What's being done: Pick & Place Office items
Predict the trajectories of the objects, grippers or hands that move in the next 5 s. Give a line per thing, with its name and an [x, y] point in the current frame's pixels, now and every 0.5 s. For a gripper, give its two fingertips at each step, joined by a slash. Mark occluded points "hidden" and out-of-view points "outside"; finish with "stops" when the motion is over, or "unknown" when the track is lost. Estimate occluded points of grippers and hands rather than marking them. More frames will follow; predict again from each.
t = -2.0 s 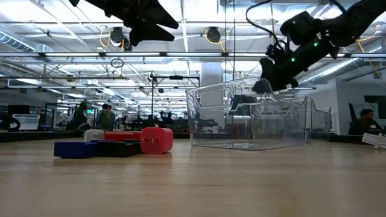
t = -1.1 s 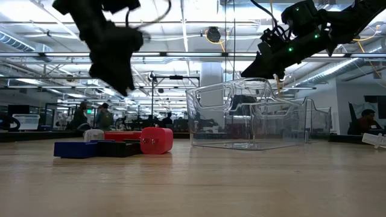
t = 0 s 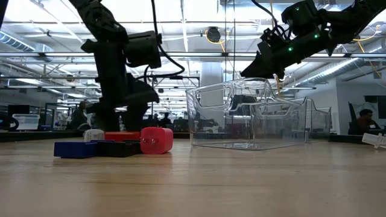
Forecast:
small red charger: hidden hidden hidden [142, 75] [157, 59] [177, 33] [187, 19] [191, 14] [196, 11] [196, 15] [196, 19]
robot's left gripper: [119, 146]/[136, 147] [126, 145]/[136, 148] [131, 143]/[138, 145] [135, 98]/[144, 101] [159, 58]/[166, 58] [183, 34]/[188, 29] [188, 26]/[192, 18] [198, 24]/[202, 14] [200, 17]/[204, 6] [200, 21]/[203, 8] [191, 26]/[197, 13]
robot's right gripper: [243, 76]/[248, 80] [243, 76]/[248, 80] [243, 76]/[248, 80] [243, 76]/[248, 79] [233, 52]/[236, 58] [214, 37]/[214, 43] [201, 20]/[198, 34] outside/[195, 13] outside/[196, 11] [199, 1]/[195, 13] [198, 5]/[195, 17]

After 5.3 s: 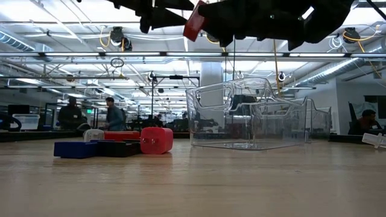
small red charger: [196, 21] [197, 37] [224, 53] [251, 70] [270, 85] [280, 95] [281, 99] [281, 110] [279, 115] [277, 122] [276, 131]
robot's left gripper: [187, 21]/[193, 8] [173, 24]/[179, 7] [149, 41]/[151, 29] [126, 60]/[125, 48] [122, 62]/[121, 50] stops
robot's right gripper: [199, 8]/[195, 19] [199, 25]/[198, 35] [220, 49]/[222, 54] [250, 58]/[254, 61] [270, 82]/[277, 83] [275, 90]/[283, 91] [277, 94]/[284, 96] [276, 106]/[284, 107] [273, 112]/[281, 113] stops

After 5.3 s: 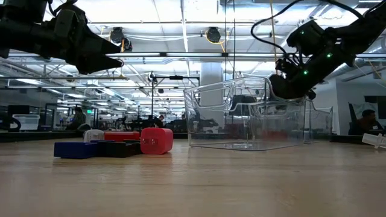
white and purple charger: [94, 137] [94, 137] [94, 137] [94, 137] [95, 137] [99, 137] [101, 137] [102, 137] [101, 137] [100, 137] [113, 110]
large flat red charger: [124, 138] [124, 138] [124, 138] [124, 138] [125, 138] [127, 138] [130, 138] stops
robot's left gripper: [122, 63]/[121, 49] [122, 63]/[121, 49] [122, 63]/[121, 49] [115, 81]/[110, 56] [94, 116]/[85, 110] [103, 141]/[96, 143] [104, 144]/[97, 149] [98, 149]/[88, 152] [97, 149]/[85, 153] [89, 153]/[82, 155] [104, 131]/[98, 132]
robot's right gripper: [267, 106]/[278, 108] [261, 82]/[270, 87] [254, 52]/[254, 63] stops

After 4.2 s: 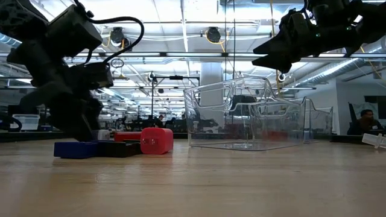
white and purple charger: [100, 137] [100, 137] [121, 92] [148, 75] [176, 58] [197, 44] [197, 44] [196, 46] [199, 53] [221, 64] [260, 82]
robot's left gripper: [90, 153]/[80, 155] [92, 152]/[84, 154] [128, 95]/[126, 93] [164, 53]/[165, 50] [196, 53]/[198, 52] [200, 49]/[202, 46] [201, 47]/[203, 42] [200, 48]/[203, 42] [198, 42]/[203, 32] [178, 41]/[180, 30] [176, 45]/[179, 32]
robot's right gripper: [254, 51]/[254, 62] [254, 51]/[254, 62] [248, 48]/[247, 60] [222, 50]/[222, 60] [201, 32]/[199, 46] [198, 33]/[198, 43] [198, 36]/[198, 42] [198, 39]/[198, 44] [199, 47]/[199, 52] [224, 59]/[226, 61] [264, 81]/[269, 79]

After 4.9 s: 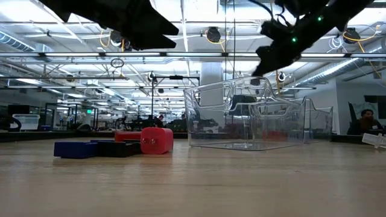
white and purple charger: [256, 79] [277, 95] [297, 110] [300, 119] [300, 128] [300, 134] stops
robot's left gripper: [176, 45]/[179, 32] [176, 45]/[179, 32] [176, 45]/[179, 32] [176, 45]/[179, 32] [176, 45]/[179, 32] [176, 45]/[179, 32] [176, 45]/[179, 32] [176, 45]/[179, 32] [176, 45]/[179, 32] [176, 45]/[179, 32] [168, 62]/[169, 45]
robot's right gripper: [258, 76]/[262, 75] [281, 97]/[287, 96] [295, 111]/[301, 109] [298, 114]/[306, 111] [292, 112]/[302, 109] [261, 97]/[267, 100] [243, 71]/[246, 77] [240, 52]/[239, 59] [246, 28]/[238, 38] stops

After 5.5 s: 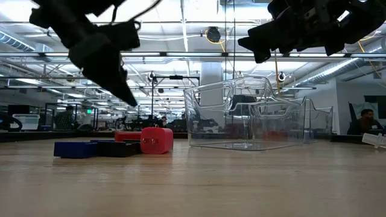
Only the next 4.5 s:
large flat red charger: [132, 139] [132, 139] [132, 139] [137, 124] [144, 100] [159, 71] [178, 40] [179, 27] [188, 24] [191, 20]
robot's left gripper: [138, 106]/[135, 104] [123, 142]/[123, 144] [123, 146]/[124, 150] [122, 147]/[123, 150] [124, 121]/[125, 126] [157, 79]/[161, 78] [178, 48]/[178, 27] [177, 40]/[175, 14] [191, 38]/[188, 9] [190, 39]/[186, 10]
robot's right gripper: [245, 29]/[238, 39] [245, 29]/[238, 38] [241, 34]/[236, 42] [241, 34]/[236, 42] [241, 34]/[236, 42] [225, 57]/[223, 61] [202, 52]/[205, 53] [194, 15]/[193, 19] [193, 16]/[190, 19] [191, 23]/[189, 24]

